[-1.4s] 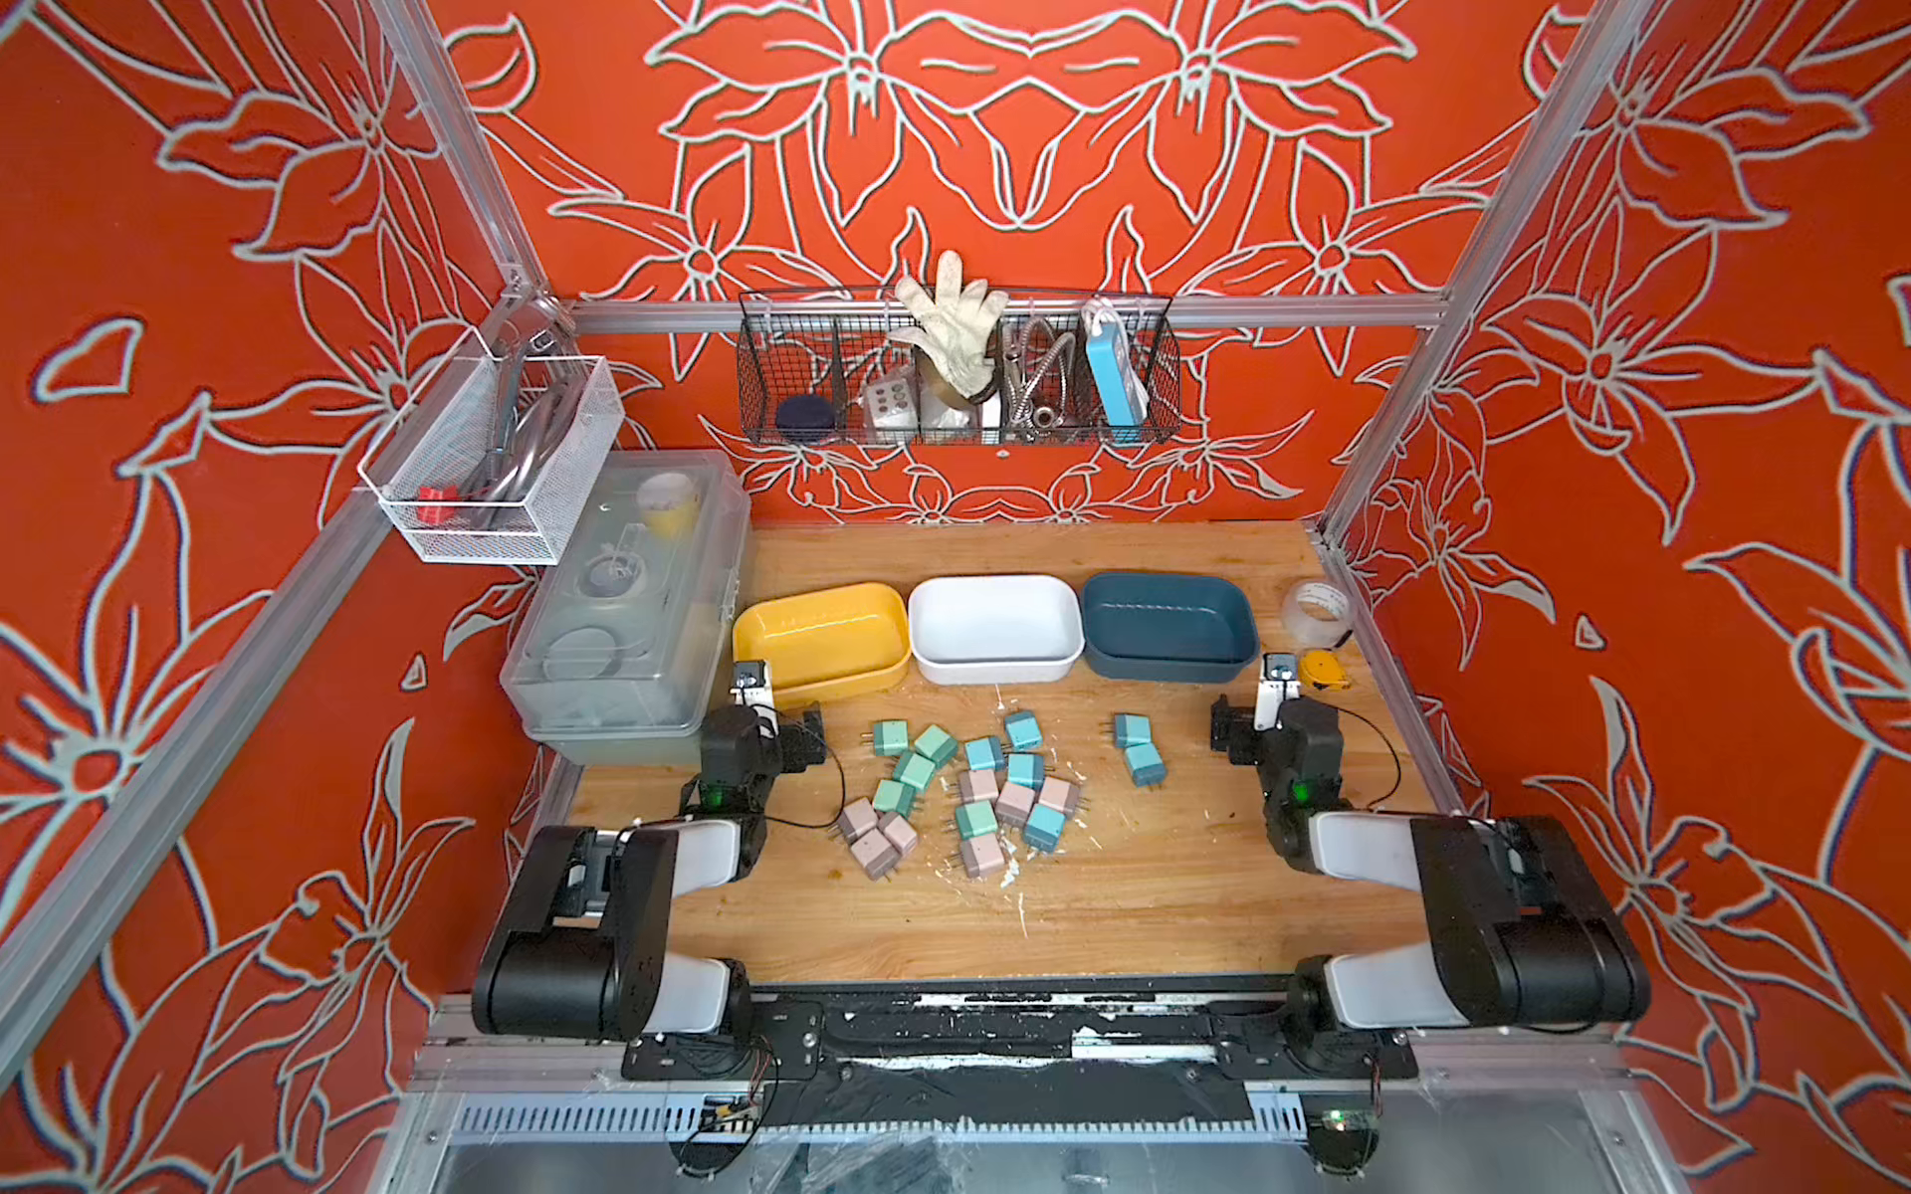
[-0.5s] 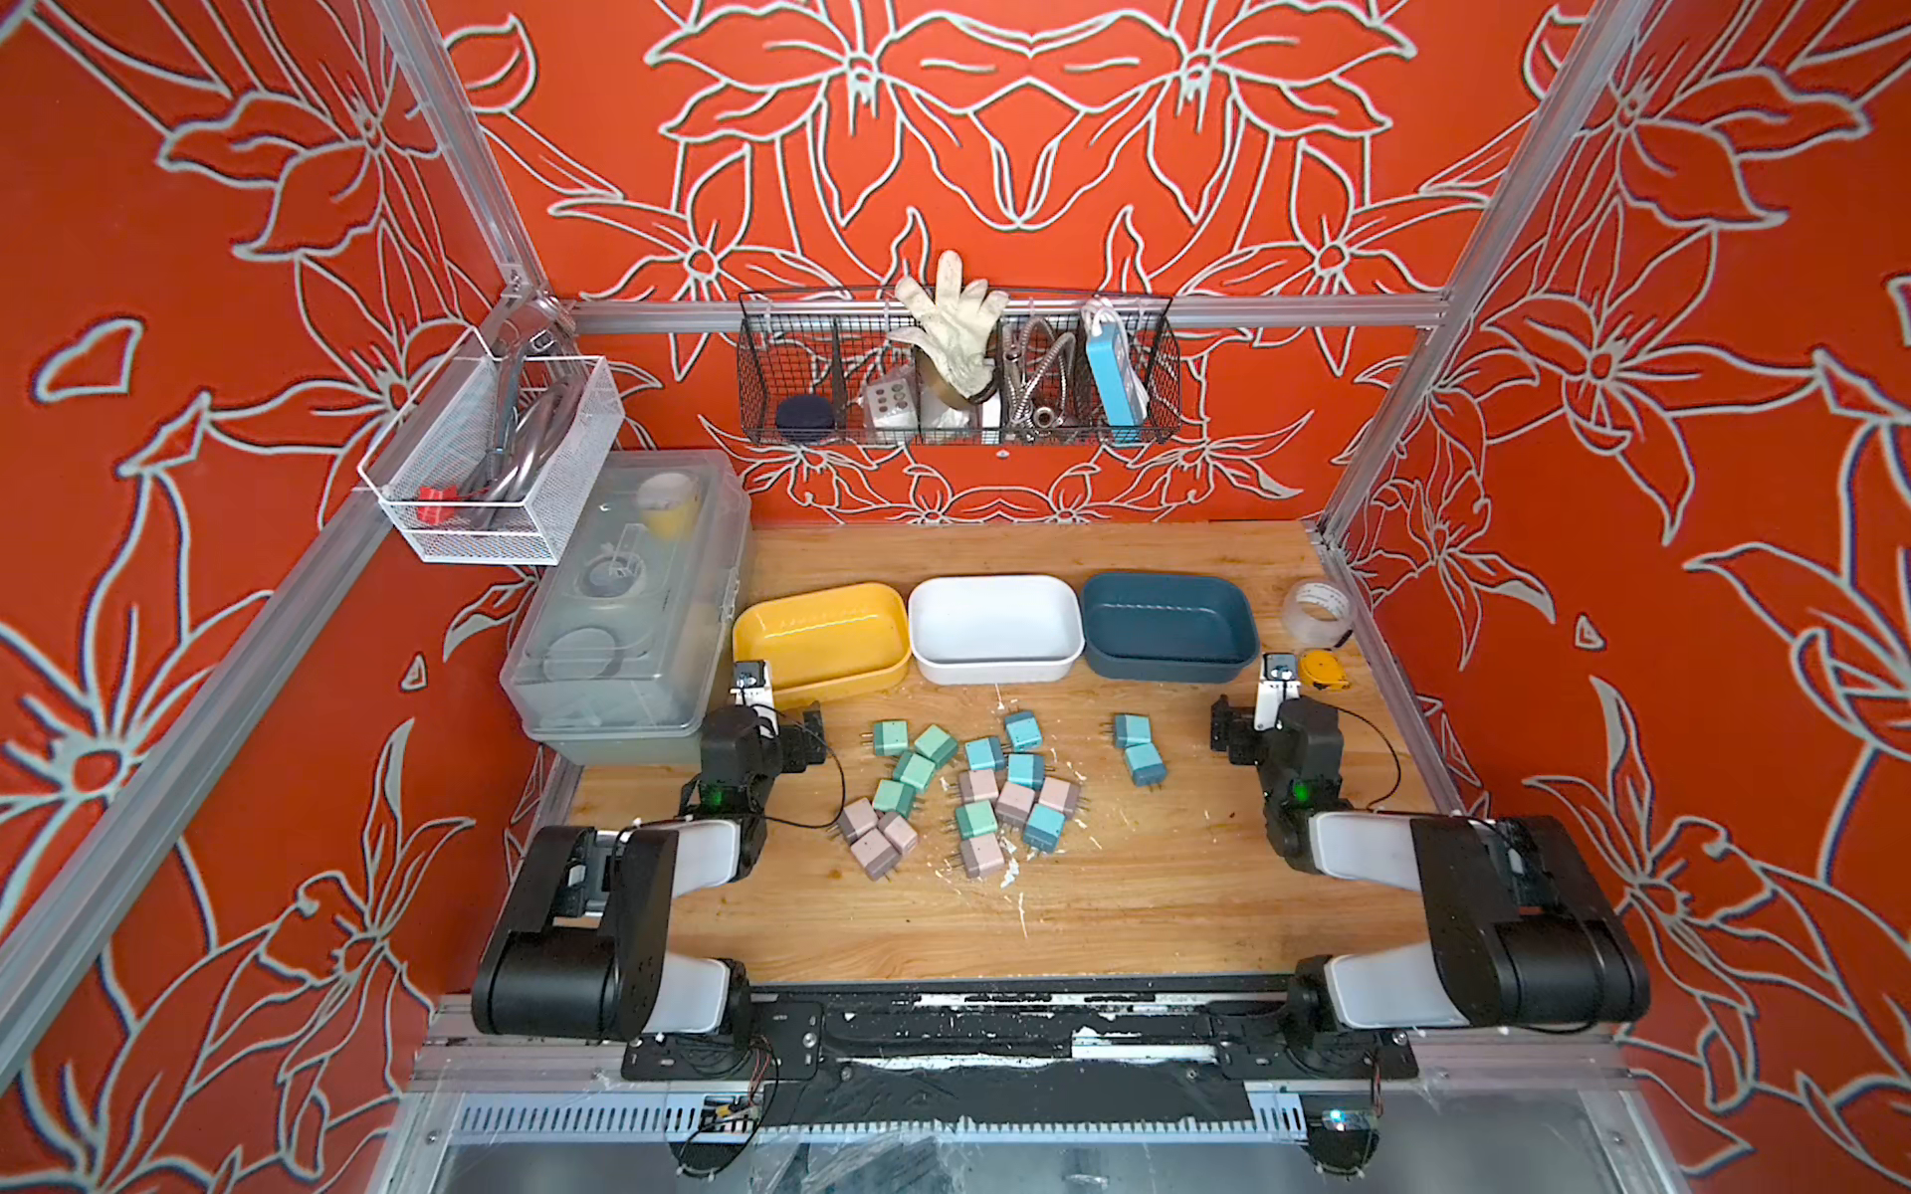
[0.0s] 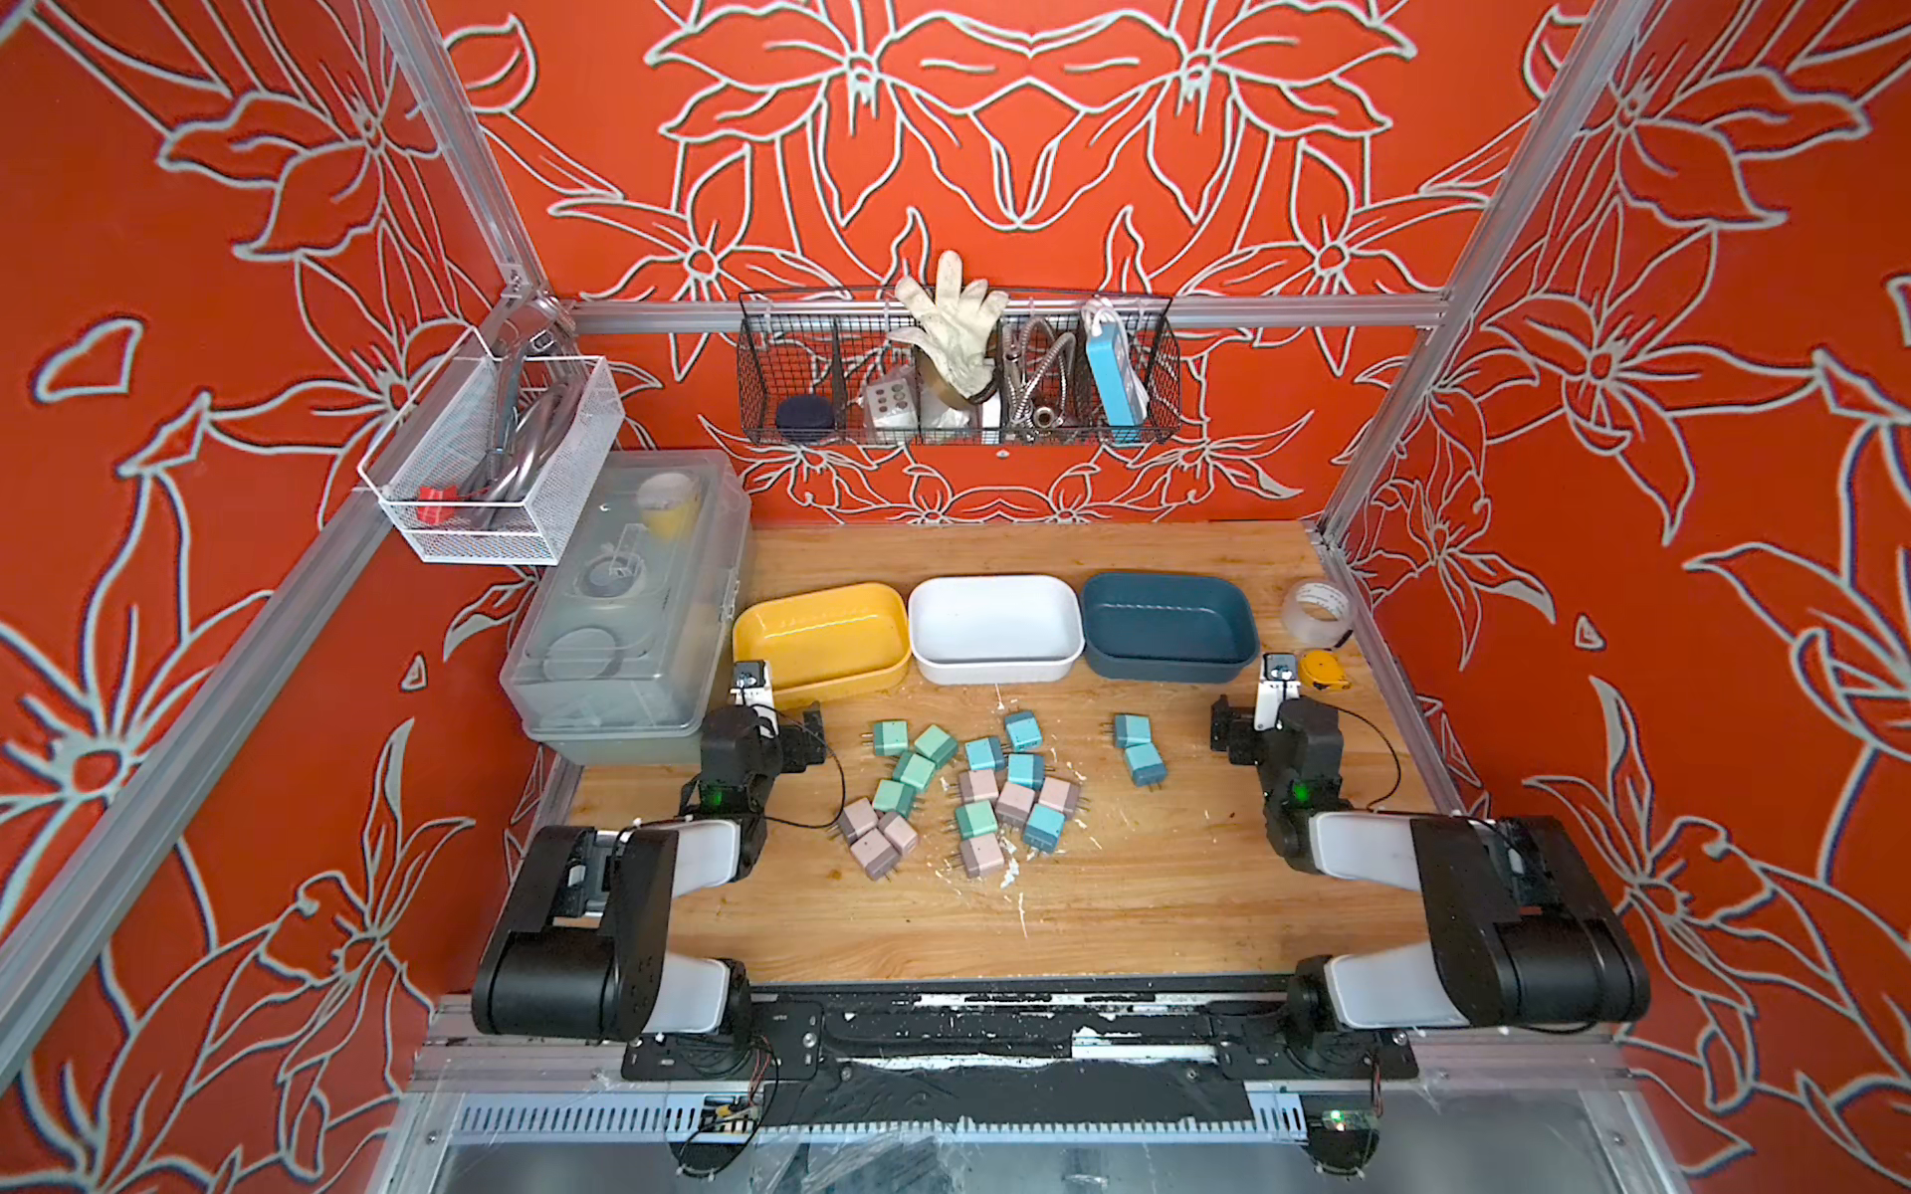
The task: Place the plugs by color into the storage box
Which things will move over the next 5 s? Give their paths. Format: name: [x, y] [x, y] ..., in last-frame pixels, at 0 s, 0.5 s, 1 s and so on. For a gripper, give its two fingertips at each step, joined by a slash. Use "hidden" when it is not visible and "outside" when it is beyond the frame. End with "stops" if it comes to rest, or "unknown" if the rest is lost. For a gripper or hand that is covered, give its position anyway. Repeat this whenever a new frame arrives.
robot's left gripper: [748, 708]/[817, 706] [748, 708]/[815, 706] [731, 684]/[790, 671] [861, 663]/[914, 669] [923, 775]/[955, 827] [918, 814]/[937, 875] [909, 751]/[943, 795] [888, 768]/[927, 815] stops
robot's right gripper: [1225, 698]/[1302, 699] [1227, 698]/[1305, 700] [1258, 663]/[1329, 677] [1209, 720]/[1260, 726] [1162, 748]/[1212, 743] [1152, 748]/[1202, 741] [1154, 735]/[1206, 726] [1150, 743]/[1204, 736] [1132, 760]/[1180, 754] [1129, 774]/[1174, 768] [1131, 779]/[1170, 773]

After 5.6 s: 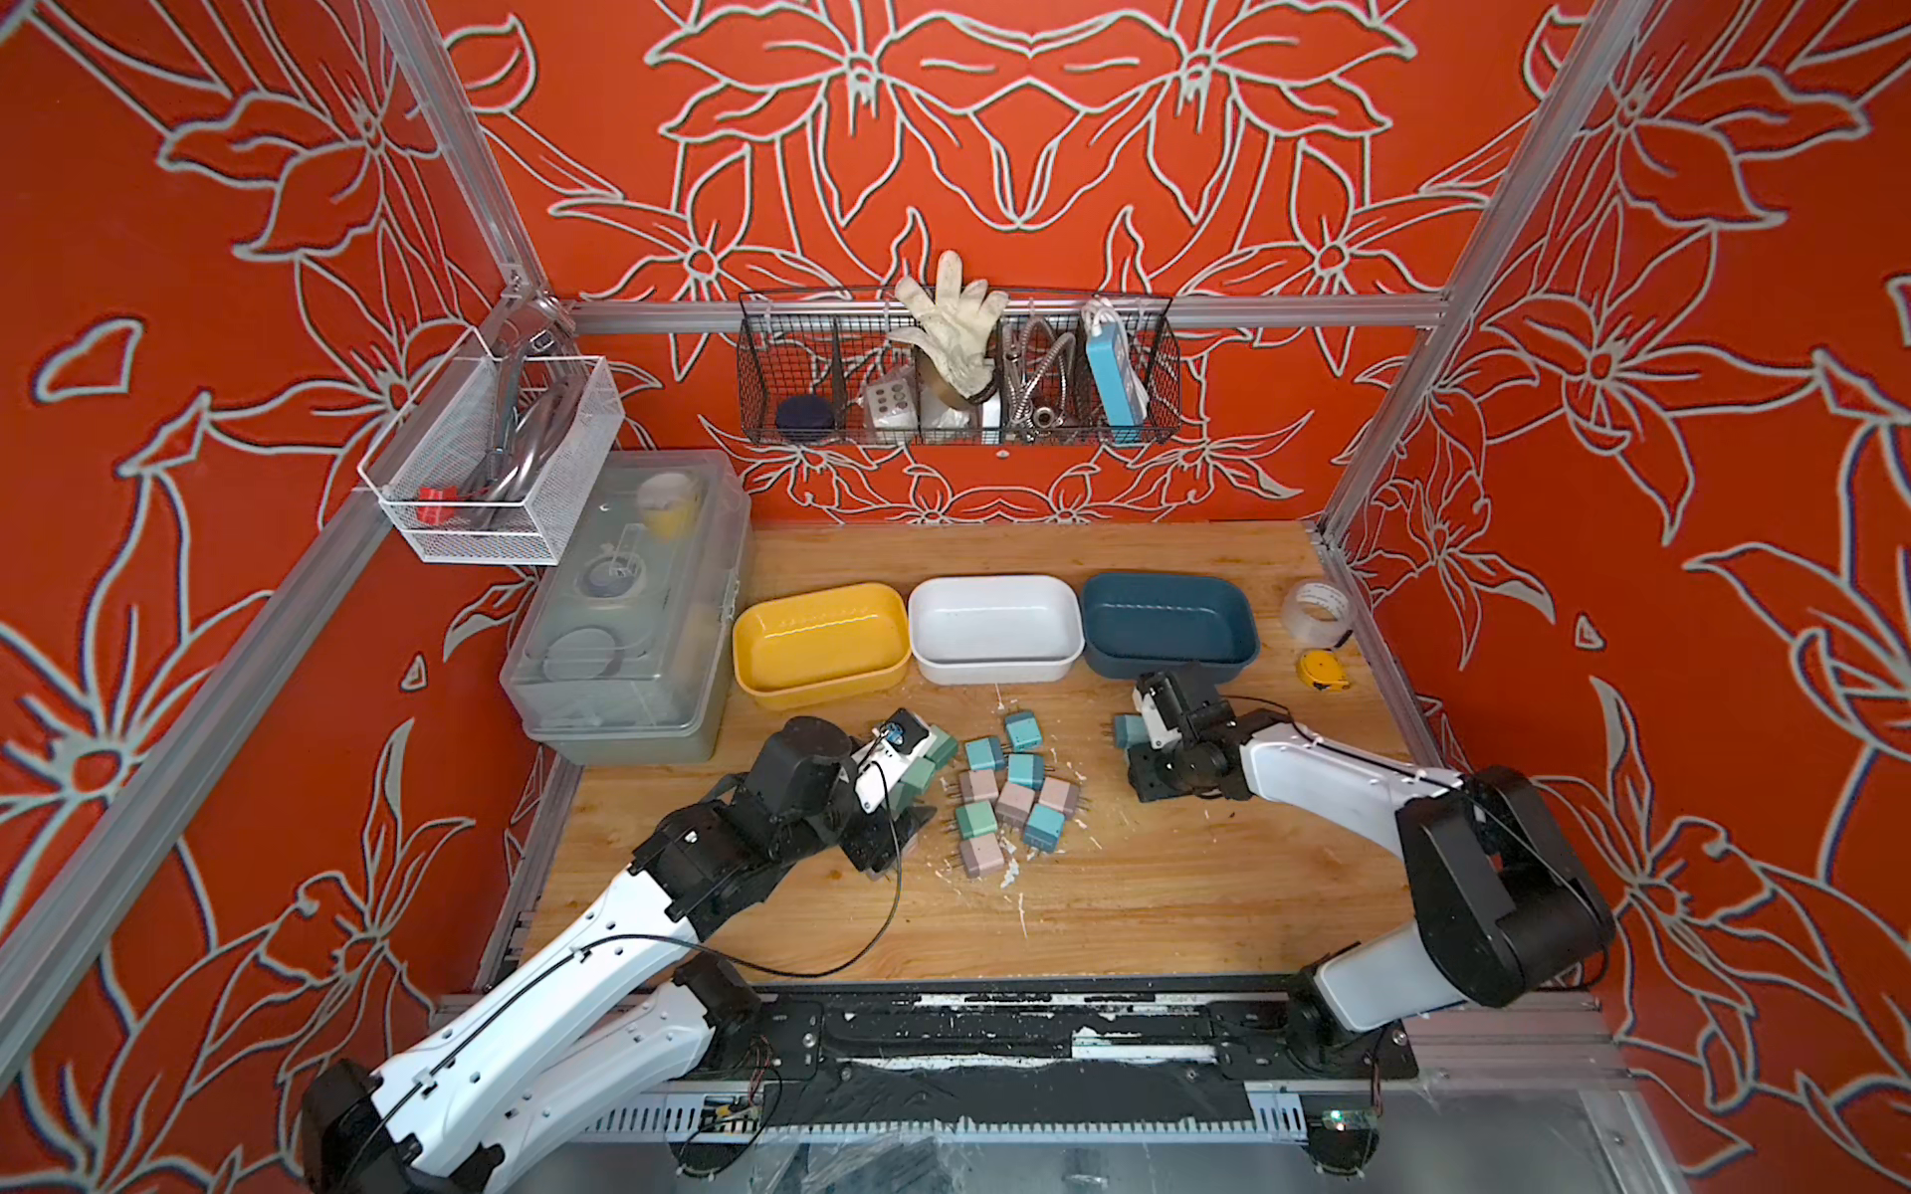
light blue plug: hidden hidden [1151, 733] [1158, 707] hidden hidden hidden hidden [1218, 651] [1218, 651] hidden
robot's left gripper: [893, 764]/[933, 812] [895, 765]/[933, 812] [896, 766]/[934, 813] [900, 768]/[936, 814] [907, 770]/[943, 816] [914, 782]/[948, 825] [913, 784]/[947, 826] [912, 782]/[946, 825] [911, 782]/[946, 825] [943, 709]/[980, 749] [957, 732]/[989, 768]
robot's right gripper: [1134, 778]/[1165, 772] [1132, 779]/[1163, 773] [1139, 759]/[1171, 753] [1164, 687]/[1199, 683] [1189, 629]/[1222, 627] [1199, 625]/[1232, 623] [1203, 618]/[1235, 617] [1198, 624]/[1237, 623] [1193, 623]/[1231, 623] [1170, 591]/[1202, 594] [1151, 660]/[1179, 663]

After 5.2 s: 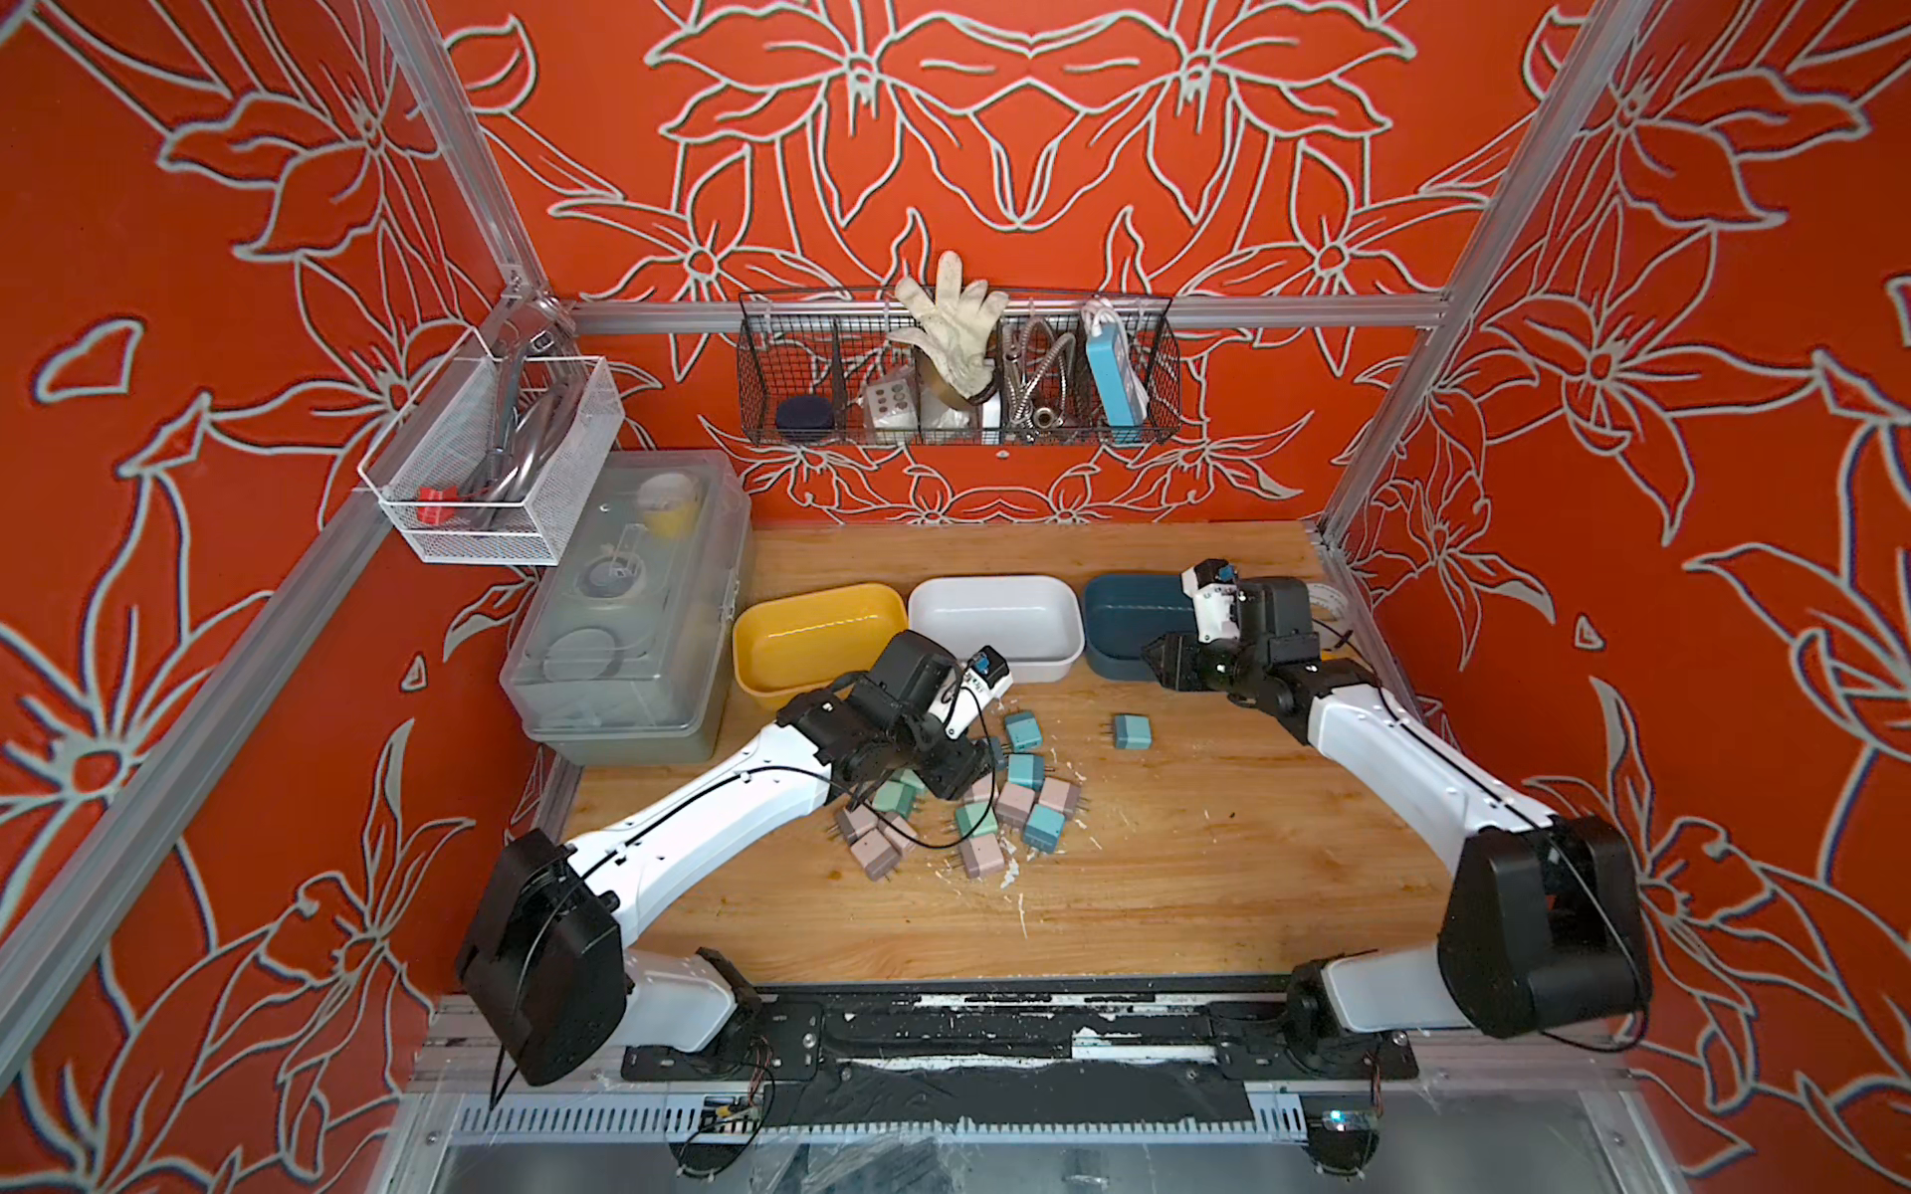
robot's left gripper: [962, 732]/[995, 766] [969, 717]/[1006, 746] [982, 711]/[1021, 737] [991, 709]/[1030, 739] [985, 702]/[1024, 728] [986, 706]/[1025, 733] [989, 704]/[1028, 730] [973, 686]/[1012, 702] stops

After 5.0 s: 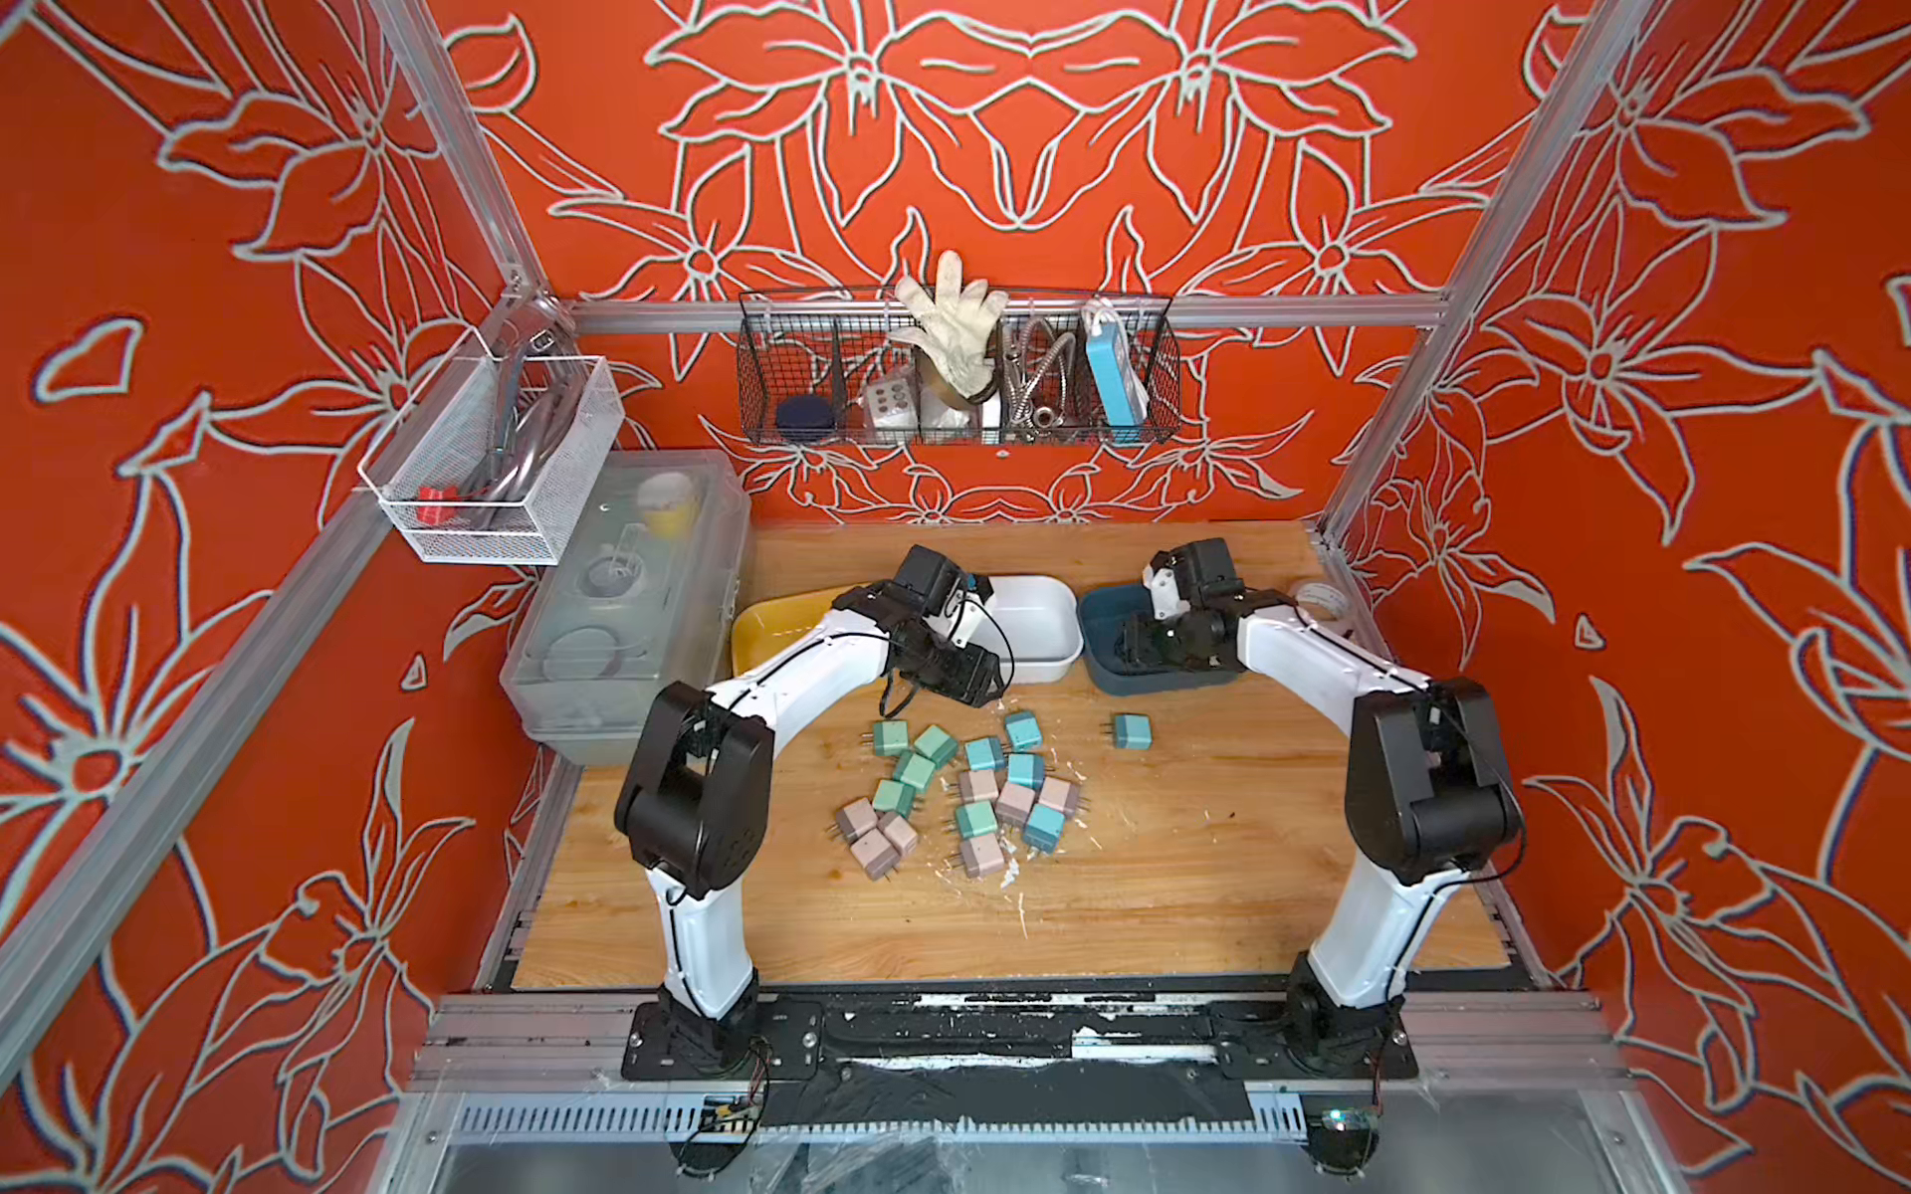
light blue plug: [1132, 728] [1132, 728] [1132, 728] [1132, 728] hidden hidden hidden hidden hidden hidden [1153, 657]
robot's left gripper: [966, 679]/[1002, 691] [984, 699]/[1020, 715] [991, 709]/[1027, 727] [984, 736]/[1021, 763] [979, 721]/[1017, 752] [979, 720]/[1017, 751] [980, 721]/[1017, 752] [987, 728]/[1024, 758] stops
robot's right gripper: [1117, 649]/[1151, 652] [1117, 641]/[1152, 643] [1091, 689]/[1128, 685] [1105, 729]/[1155, 725] [1107, 730]/[1155, 725] [1111, 730]/[1150, 727] [1118, 729]/[1151, 725] [1121, 727]/[1155, 723] [1132, 668]/[1166, 665] [1141, 643]/[1173, 643] [1132, 640]/[1180, 641]

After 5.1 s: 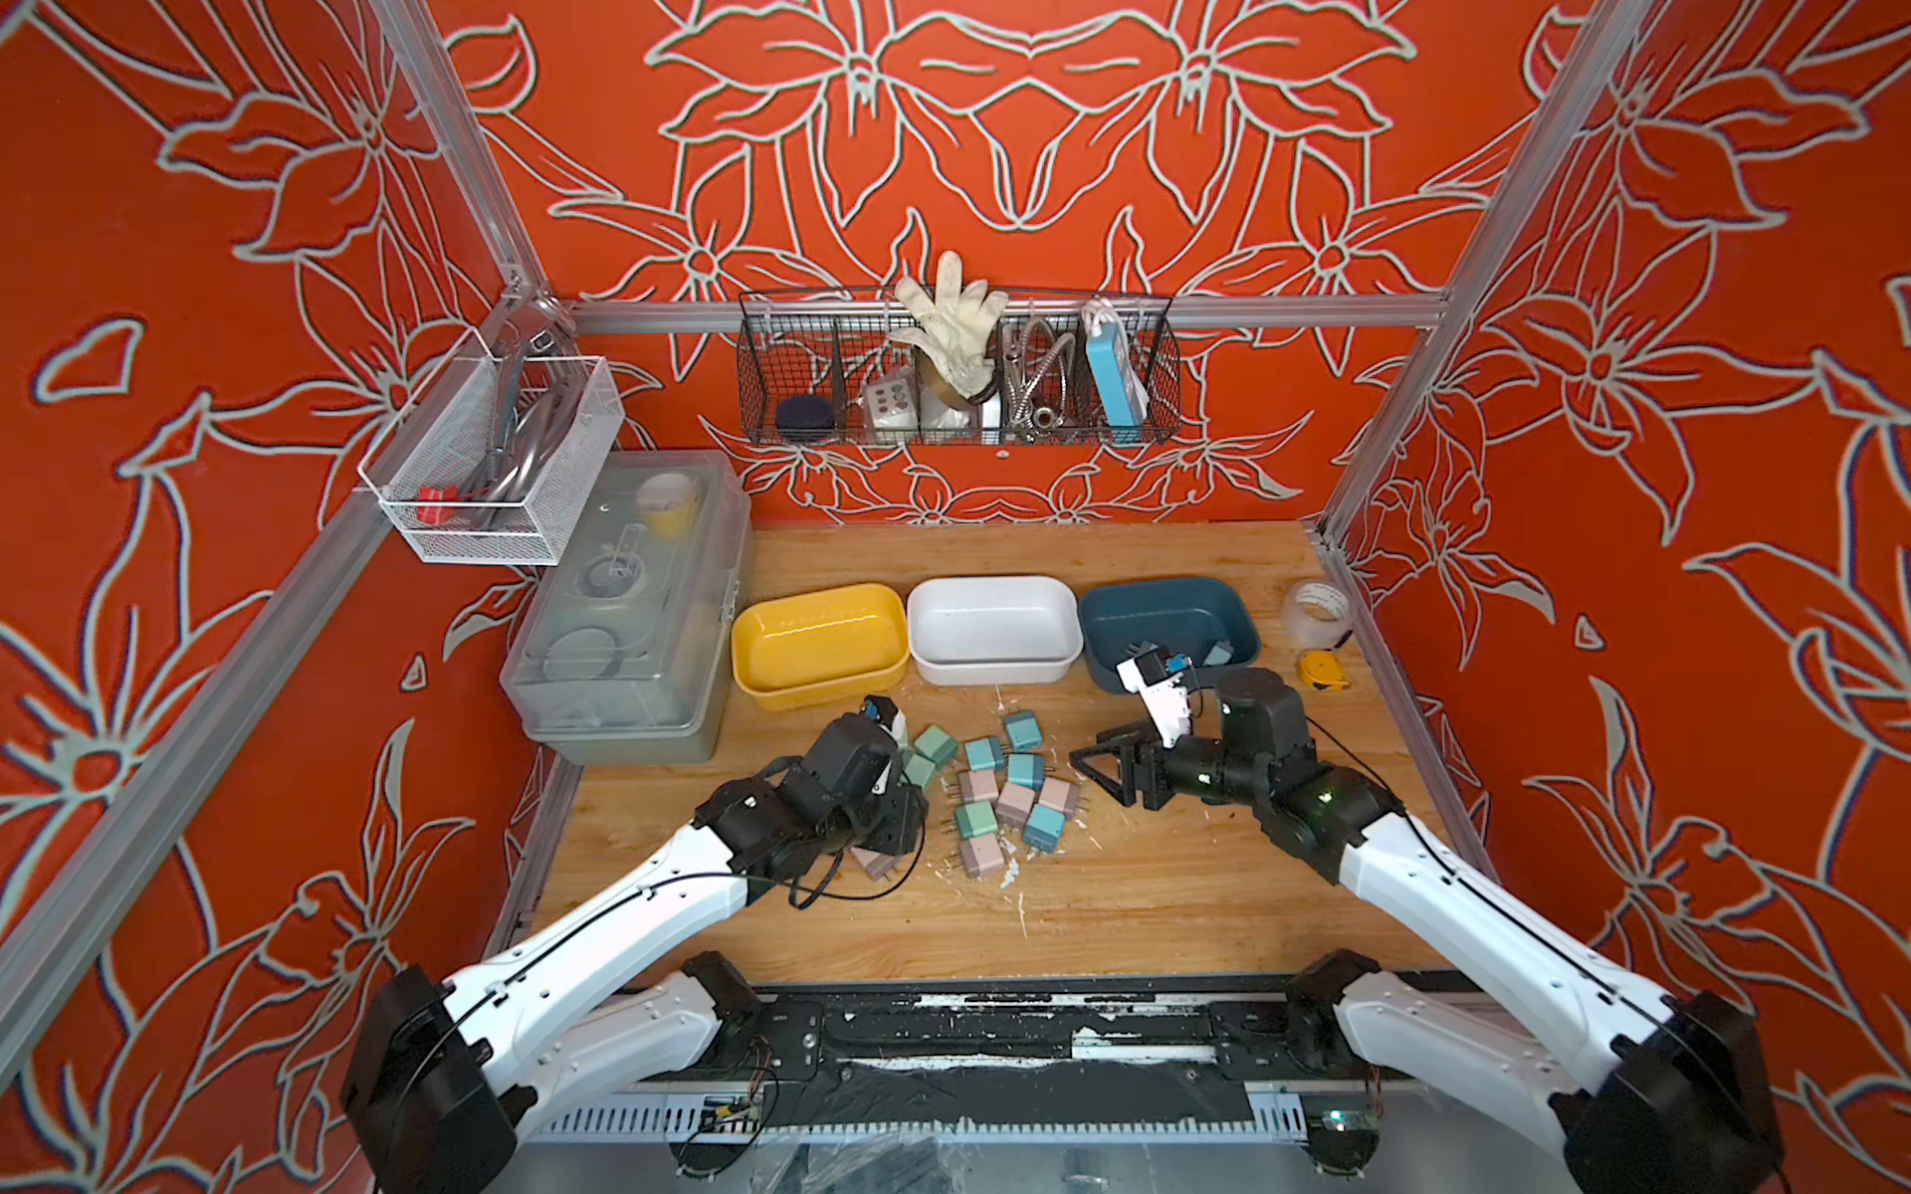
robot's left gripper: [993, 737]/[1031, 767] [991, 738]/[1029, 767] [938, 771]/[982, 791] [866, 809]/[910, 811] [842, 861]/[887, 849] [853, 856]/[901, 847] [862, 845]/[884, 841] [851, 840]/[870, 837] [864, 791]/[884, 790] [908, 694]/[926, 693] [985, 610]/[1001, 608]
robot's right gripper: [1133, 636]/[1182, 637] [1136, 640]/[1181, 641] [1093, 735]/[1123, 723] [1063, 763]/[1088, 742] [1065, 765]/[1091, 743] [1068, 763]/[1096, 740] [1074, 766]/[1103, 743] [1079, 767]/[1108, 744] [1082, 756]/[1113, 735] [1071, 744]/[1102, 728] [1060, 734]/[1091, 719]

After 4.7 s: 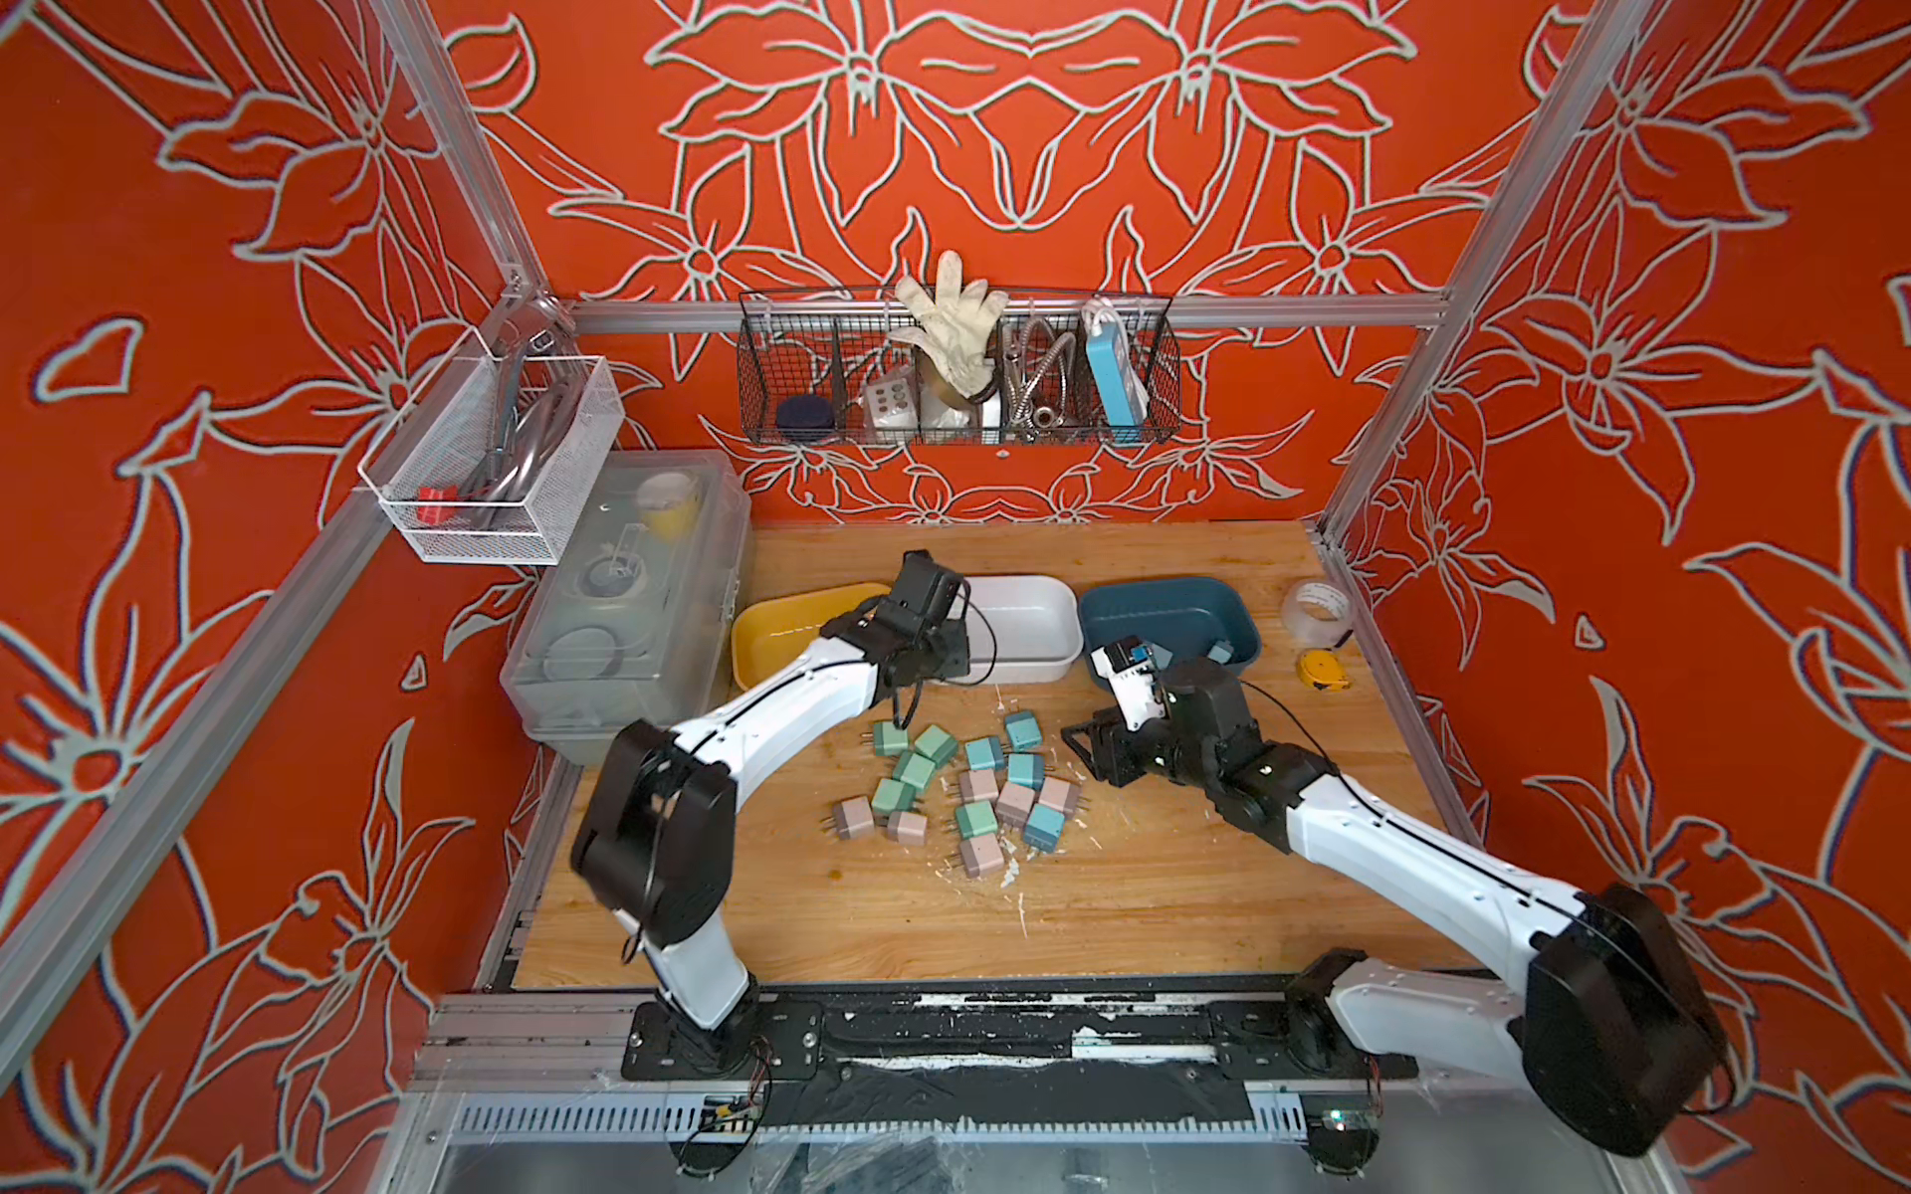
robot's left gripper: [937, 648]/[954, 646] [990, 613]/[1026, 610] [992, 621]/[1032, 617] [991, 624]/[1030, 620] [960, 613]/[1003, 609] [914, 678]/[959, 677] [901, 741]/[940, 743] [923, 777]/[961, 783] [949, 797]/[988, 803] [952, 817]/[998, 826] [953, 818]/[994, 827]
robot's right gripper: [1063, 734]/[1094, 719] [1062, 735]/[1093, 720] [1064, 734]/[1096, 719] [1062, 732]/[1093, 717] [1064, 732]/[1094, 717] [1067, 744]/[1094, 729] [1052, 772]/[1076, 757] [1044, 769]/[1068, 753] [1047, 766]/[1075, 747] stops

